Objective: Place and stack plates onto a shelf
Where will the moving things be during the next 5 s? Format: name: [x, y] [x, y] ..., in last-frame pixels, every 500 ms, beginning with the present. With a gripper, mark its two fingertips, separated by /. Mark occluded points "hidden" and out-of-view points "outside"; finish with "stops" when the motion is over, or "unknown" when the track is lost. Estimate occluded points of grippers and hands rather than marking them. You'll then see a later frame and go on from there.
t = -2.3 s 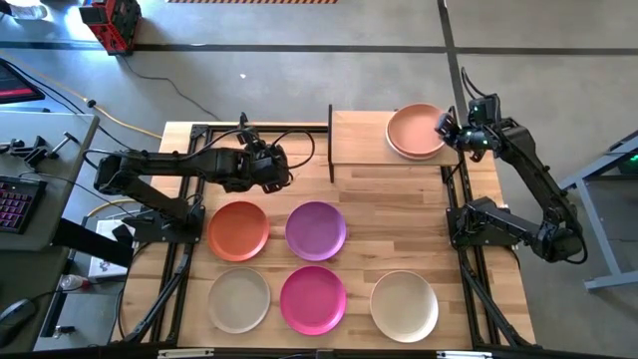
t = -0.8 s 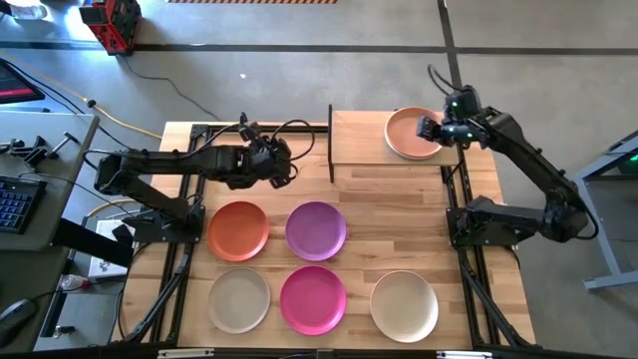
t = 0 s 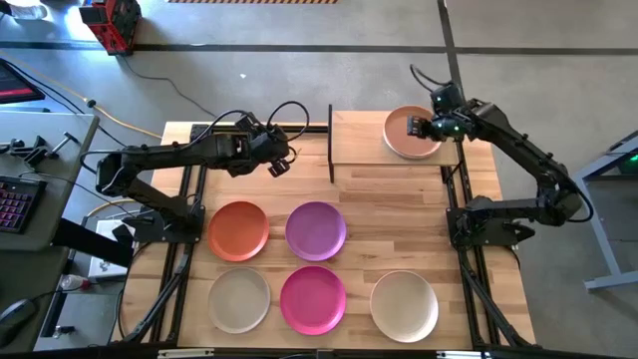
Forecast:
robot's left gripper: [271, 131]/[277, 138] [268, 126]/[273, 133] [264, 123]/[270, 129] [264, 123]/[270, 129] [258, 147]/[263, 153] [249, 195]/[252, 203] [251, 228]/[251, 236] [259, 246]/[257, 254] [257, 264]/[253, 272] [257, 270]/[253, 277] [257, 270]/[254, 275]
robot's right gripper: [415, 132]/[422, 134] [386, 136]/[393, 135] [376, 147]/[384, 146] [388, 146]/[396, 146] [377, 134]/[385, 131] [372, 123]/[379, 120] [368, 146]/[375, 142] [365, 157]/[372, 153] stops

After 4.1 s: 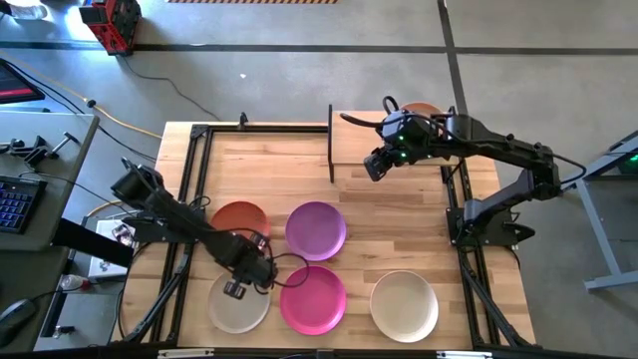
light grey plate: [239, 300] [240, 300] [240, 300] [249, 283] [270, 239] [295, 194] [310, 171] [314, 169] [330, 162] [358, 150] [383, 139]
robot's left gripper: [256, 265]/[252, 273] [257, 269]/[253, 277] [257, 271]/[255, 275] [258, 264]/[258, 264] [264, 214]/[264, 214] [273, 158]/[273, 158] [285, 146]/[285, 146] [293, 145]/[293, 145] [295, 147]/[298, 152] [292, 123]/[297, 131] [285, 108]/[291, 116]
robot's right gripper: [367, 160]/[373, 155] [368, 161]/[375, 156] [368, 161]/[375, 156] [369, 165]/[375, 160] [372, 169]/[378, 164] [346, 170]/[352, 164] [334, 169]/[340, 163] [339, 160]/[340, 159] [340, 159]/[341, 159] [369, 146]/[370, 145] [412, 135]/[412, 135]

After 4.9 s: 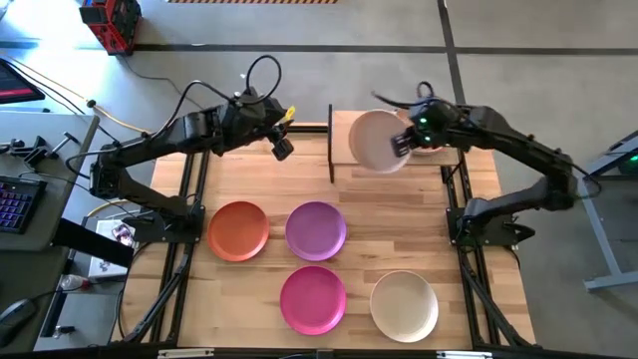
light grey plate: [380, 141] [397, 133] [414, 125] [427, 119] [425, 122] [423, 125] stops
robot's left gripper: [286, 110]/[292, 118] [282, 103]/[288, 111] [280, 101]/[286, 109] [280, 100]/[286, 108] [275, 94]/[282, 102] [275, 95]/[282, 102] [277, 92]/[283, 99] [277, 92]/[283, 99] [252, 130]/[259, 136] [246, 181]/[251, 186] [224, 201]/[229, 206]
robot's right gripper: [405, 134]/[405, 134] [441, 131]/[441, 131] [446, 135]/[446, 136] [444, 132]/[447, 134] [437, 133]/[442, 138] [441, 139]/[445, 144] [441, 136]/[446, 141] [435, 140]/[441, 144] [421, 119]/[424, 121] [412, 125]/[414, 124] [412, 126]/[415, 126]

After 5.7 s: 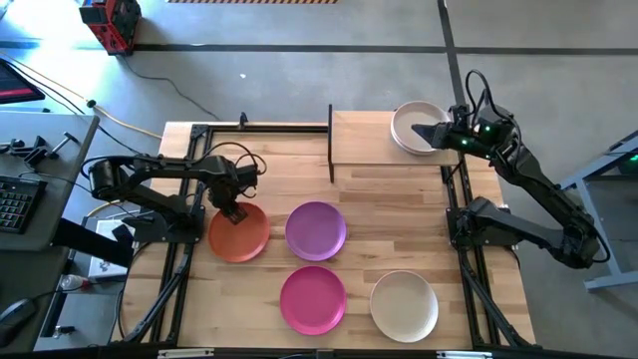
orange plate: [239, 232] [262, 209] [284, 181] [302, 143] [317, 114] [319, 115] [323, 120] [339, 120] [355, 120] [362, 130] [362, 133]
robot's left gripper: [223, 210]/[226, 213] [241, 199]/[241, 199] [261, 153]/[261, 153] [276, 110]/[276, 110] [287, 98]/[287, 98] [288, 99]/[288, 99] [295, 102]/[298, 105] [297, 99]/[303, 105] stops
robot's right gripper: [412, 126]/[415, 126] [412, 126]/[415, 126] [398, 134]/[400, 131] [369, 131]/[372, 124] [349, 116]/[354, 109] [346, 113]/[347, 111] [350, 111]/[350, 111] [363, 108]/[363, 108] [389, 107]/[389, 107] [390, 118]/[390, 118] [387, 121]/[387, 121]

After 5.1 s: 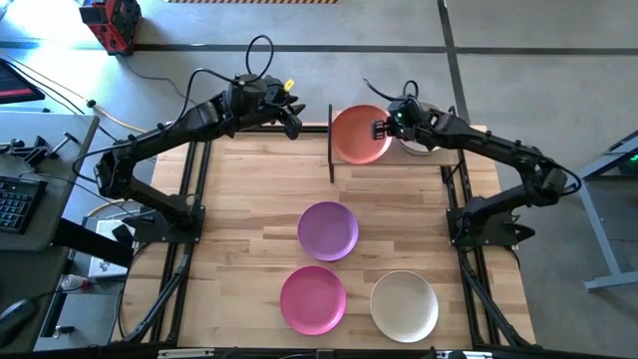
robot's left gripper: [298, 98]/[304, 104] [298, 98]/[304, 105] [298, 98]/[304, 104] [297, 99]/[304, 105] [296, 102]/[302, 108] [297, 128]/[301, 135] [296, 164]/[300, 170] [301, 187]/[304, 194] [302, 212]/[303, 220] [301, 222]/[302, 230] [301, 220]/[302, 228]
robot's right gripper: [387, 122]/[387, 122] [394, 125]/[394, 125] [385, 127]/[385, 127] [388, 128]/[388, 128] [387, 125]/[391, 124] [374, 117]/[379, 116] [362, 133]/[366, 131] [373, 220]/[376, 214] [383, 278]/[383, 270] [380, 286]/[379, 278] [376, 285]/[374, 278]

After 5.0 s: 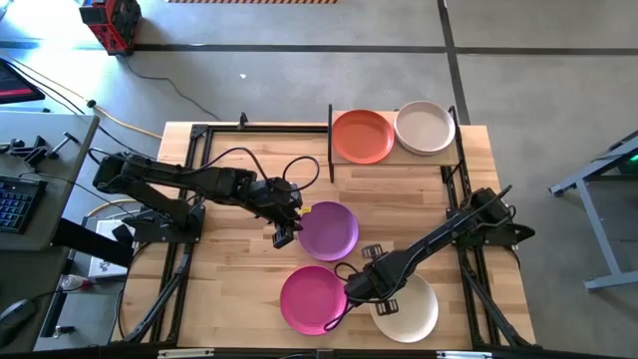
cream plate: [404, 306] [404, 306] [406, 307] [389, 313] [393, 314] [393, 314] [393, 314] [393, 314] [393, 315] [391, 314] [385, 293]
robot's right gripper: [376, 285]/[374, 278] [380, 285]/[378, 277] [383, 286]/[381, 280] [383, 277]/[383, 277] [385, 277]/[385, 277] [385, 278]/[385, 278] [381, 283]/[380, 276] [385, 286]/[383, 279] [385, 286]/[384, 280] [387, 280]/[387, 280] [391, 264]/[391, 264]

